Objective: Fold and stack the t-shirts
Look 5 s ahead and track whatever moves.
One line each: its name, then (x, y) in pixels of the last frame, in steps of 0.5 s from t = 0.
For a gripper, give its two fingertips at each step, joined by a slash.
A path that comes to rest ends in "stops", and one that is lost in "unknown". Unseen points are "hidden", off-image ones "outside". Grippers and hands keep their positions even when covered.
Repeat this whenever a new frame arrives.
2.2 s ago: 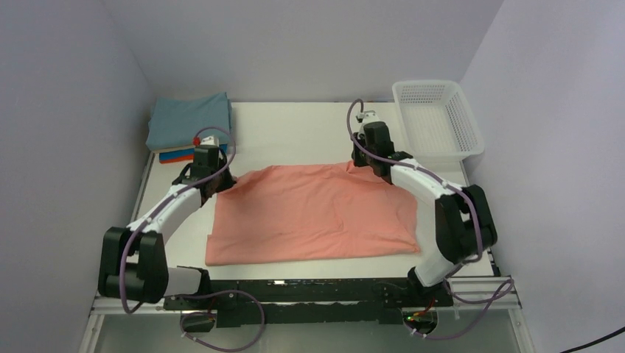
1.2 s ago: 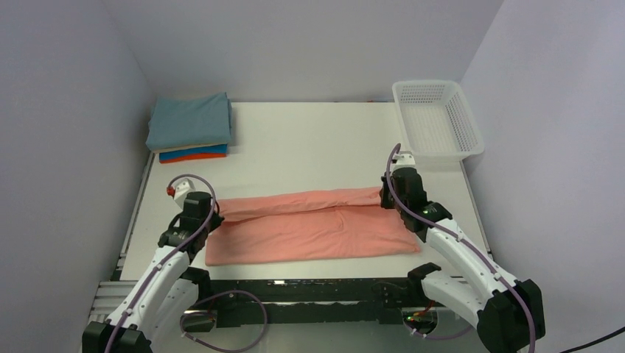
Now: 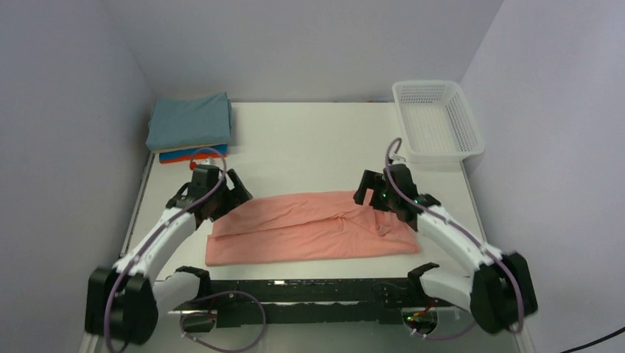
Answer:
salmon pink t-shirt: (312, 227) (312, 226) (310, 226) (309, 227) (308, 226) (308, 226) (306, 227) (305, 227) (301, 209) (301, 188) (307, 182)
robot's left gripper: (228, 210)/(250, 196) (231, 220)/(253, 206) (223, 223)/(246, 209) (221, 224)/(245, 210) (219, 224)/(242, 210) (219, 224)/(242, 210) (215, 224)/(238, 209) (214, 219)/(237, 204) (234, 223)/(258, 212) (267, 223)/(289, 215) (304, 234)/(327, 230)
robot's right gripper: (355, 196)/(380, 202) (341, 212)/(365, 213) (333, 239)/(354, 233) (351, 214)/(377, 217) (396, 205)/(423, 219) (378, 197)/(405, 203) (408, 193)/(432, 209) (344, 207)/(368, 213) (338, 205)/(360, 218) (322, 136)/(341, 142) (306, 123)/(322, 128)

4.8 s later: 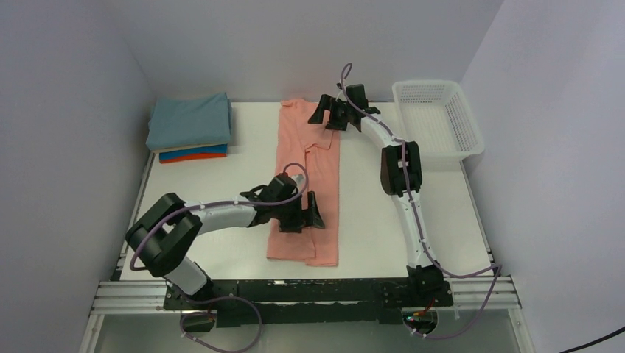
salmon pink t-shirt: (307, 182) (307, 181) (307, 181) (307, 181) (307, 183) (305, 181) (305, 168) (305, 159) stops
robot's left gripper: (302, 231)/(324, 227) (291, 229)/(316, 228) (263, 253)/(284, 252) (277, 252)/(277, 252) (276, 254)/(276, 254) (277, 257)/(277, 257) (283, 213)/(283, 213) (280, 166)/(280, 166) (276, 159)/(281, 157) (255, 168)/(278, 159) (263, 205)/(277, 199)
robot's right gripper: (308, 123)/(325, 129) (307, 124)/(326, 127) (319, 187)/(343, 186) (330, 243)/(351, 242) (326, 258)/(337, 258) (332, 259)/(333, 259) (325, 203)/(326, 203) (330, 168)/(330, 168) (326, 158)/(329, 158) (327, 156)/(350, 161) (329, 195)/(348, 200)

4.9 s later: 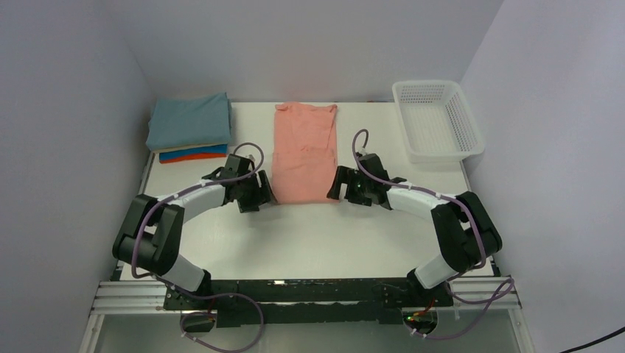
salmon pink t-shirt: (306, 154) (306, 155) (304, 169) (300, 177) (297, 178) (298, 174) (298, 170) stops
robot's left gripper: (259, 208)/(276, 201) (274, 199)/(279, 197) (274, 217)/(274, 217) (265, 221)/(265, 221) (264, 167)/(264, 167) (267, 147)/(267, 147) (255, 150)/(277, 141) (274, 185)/(294, 178) (268, 185)/(290, 179) (254, 161)/(277, 157) (268, 163)/(281, 162)
robot's right gripper: (328, 195)/(350, 199) (330, 197)/(342, 200) (332, 217)/(332, 217) (332, 223)/(332, 223) (334, 169)/(334, 169) (331, 148)/(331, 148) (324, 137)/(342, 145) (304, 140)/(320, 148) (305, 140)/(322, 147) (339, 150)/(362, 154) (355, 168)/(379, 172)

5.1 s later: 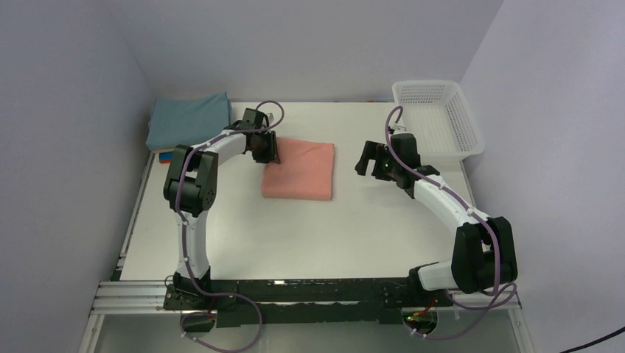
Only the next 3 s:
salmon pink t-shirt: (299, 169) (281, 161) (250, 140) (229, 127) (224, 98) (209, 108) (198, 117)
robot's left gripper: (274, 163)/(280, 162) (265, 151)/(265, 151) (240, 118)/(240, 118) (220, 102)/(220, 102) (214, 78)/(214, 78) (193, 81)/(193, 81) (163, 98)/(173, 98)
robot's right gripper: (357, 167)/(381, 172) (367, 168)/(393, 174) (371, 168)/(396, 174) (371, 169)/(396, 175) (372, 169)/(397, 176) (373, 169)/(398, 177) (377, 173)/(402, 181)

